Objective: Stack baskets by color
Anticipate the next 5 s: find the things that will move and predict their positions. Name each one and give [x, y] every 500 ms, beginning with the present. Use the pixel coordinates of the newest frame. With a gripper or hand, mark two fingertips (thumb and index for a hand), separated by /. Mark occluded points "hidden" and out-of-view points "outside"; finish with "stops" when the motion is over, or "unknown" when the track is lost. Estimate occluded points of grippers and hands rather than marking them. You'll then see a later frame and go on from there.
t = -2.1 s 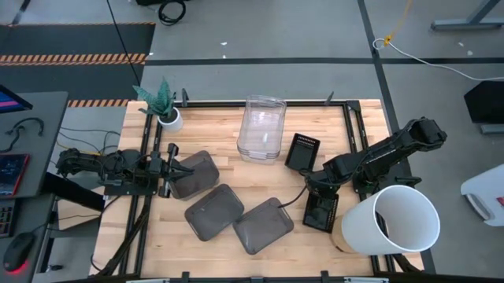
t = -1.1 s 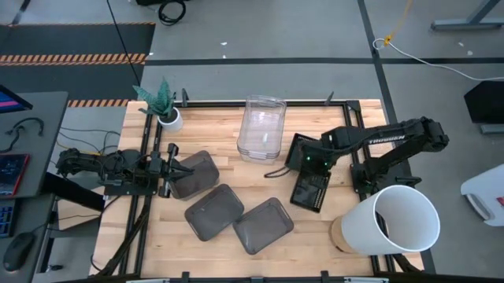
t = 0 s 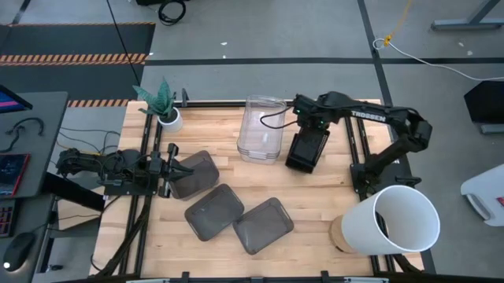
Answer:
black slotted basket: [310, 147] [307, 150] [304, 153] stops
robot's right gripper: [315, 130]/[316, 130] [309, 132]/[309, 132] [308, 138]/[309, 135] [306, 145]/[308, 142] [309, 144]/[311, 140] [292, 159]/[292, 155] [283, 200]/[283, 195] [266, 208]/[265, 203] [256, 199]/[256, 193] [256, 188]/[256, 183] [274, 178]/[273, 173]

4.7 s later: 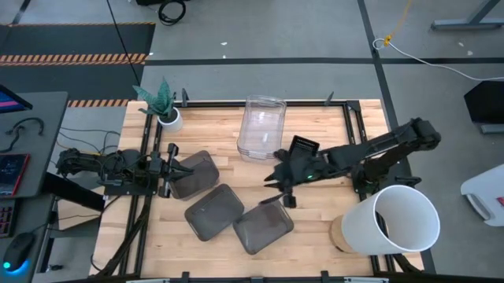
robot's left gripper: [193, 171]/[193, 173] [193, 171]/[193, 173] [192, 169]/[191, 170] [193, 171]/[192, 171] [197, 175]/[197, 176] [201, 176]/[200, 177] [203, 180]/[203, 181] [204, 197]/[204, 198] [203, 198]/[204, 199] [201, 196]/[205, 201] [200, 195]/[206, 201]
robot's right gripper: [264, 186]/[263, 181] [280, 171]/[279, 166] [296, 146]/[296, 141] [316, 134]/[317, 129] [319, 148]/[319, 146] [312, 159]/[312, 158] [310, 162]/[310, 162] stops

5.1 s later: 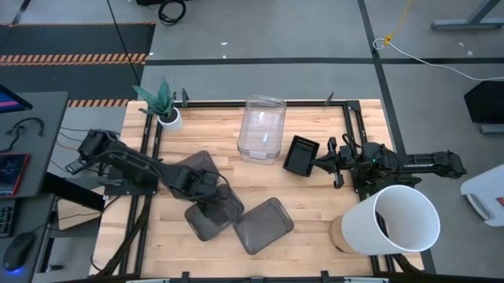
gray mesh basket: [214, 212] [214, 212] [210, 209] [197, 187] [186, 173] [187, 175] [187, 179] stops
robot's left gripper: [200, 195]/[205, 200] [201, 197]/[203, 200] [199, 194]/[199, 194] [186, 170]/[186, 170] [175, 155]/[175, 156] [177, 159]/[177, 159] [178, 165]/[179, 168] [190, 166]/[195, 173] [237, 189]/[240, 194] [250, 203]/[254, 212] [250, 204]/[254, 215]

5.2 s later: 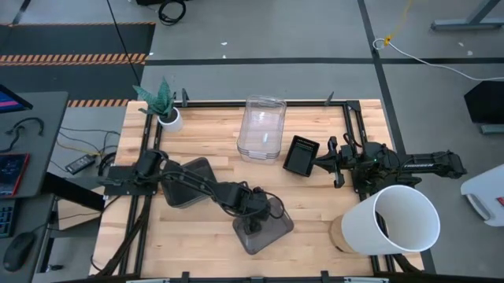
gray mesh basket: [263, 226] [237, 206] [210, 186] [185, 179] [183, 182] [187, 185] stops
robot's left gripper: [250, 207]/[252, 213] [238, 197]/[238, 197] [202, 167]/[202, 167] [176, 163]/[176, 163] [172, 164]/[173, 164] [179, 168]/[180, 170] [178, 162]/[183, 169] [179, 169]/[180, 171] [179, 176]/[179, 177] [178, 174]/[183, 180] [184, 162]/[189, 170]

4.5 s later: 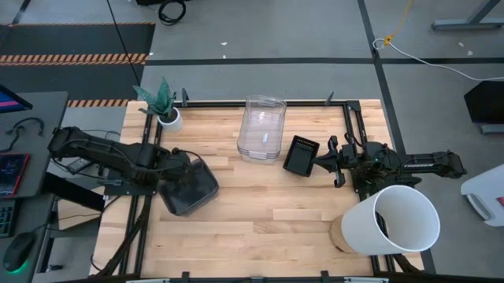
robot's left gripper: [178, 174]/[183, 180] [184, 162]/[189, 170] [177, 157]/[179, 159] [198, 160]/[198, 161] [202, 165]/[202, 165] [202, 175]/[202, 175] [203, 169]/[203, 169] [203, 169]/[203, 170] [202, 166]/[202, 167] [201, 176]/[201, 177] [201, 176]/[201, 177]

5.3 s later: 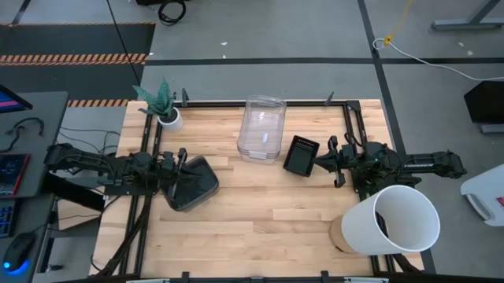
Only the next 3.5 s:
human hand: outside outside outside outside outside [0, 248]/[6, 234] [1, 248]/[11, 234] [1, 248]/[17, 235]

